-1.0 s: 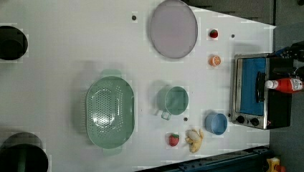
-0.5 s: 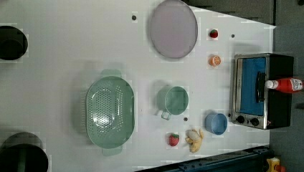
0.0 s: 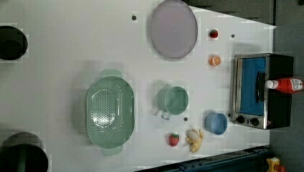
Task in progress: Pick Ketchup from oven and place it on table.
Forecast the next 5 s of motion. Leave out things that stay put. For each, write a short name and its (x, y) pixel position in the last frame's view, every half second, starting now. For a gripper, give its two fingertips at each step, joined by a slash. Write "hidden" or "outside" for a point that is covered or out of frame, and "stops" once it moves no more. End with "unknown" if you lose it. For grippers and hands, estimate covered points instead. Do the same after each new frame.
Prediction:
red ketchup bottle: (288, 85) (288, 85) (288, 85) (288, 85) (286, 84) (290, 85) (292, 83) (302, 89) hidden hidden (251, 64)
black robot gripper: outside outside outside outside (286, 73)/(292, 94) (291, 77)/(293, 94) (294, 76)/(295, 93) outside outside outside (244, 57)/(256, 73)

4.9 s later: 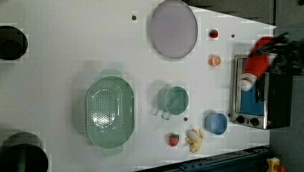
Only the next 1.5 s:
red ketchup bottle: (258, 61) (231, 73) (211, 86) (202, 91)
black robot gripper: (250, 54)/(263, 71) (223, 67)/(234, 81) (204, 80)/(214, 92) (202, 79)/(211, 93)

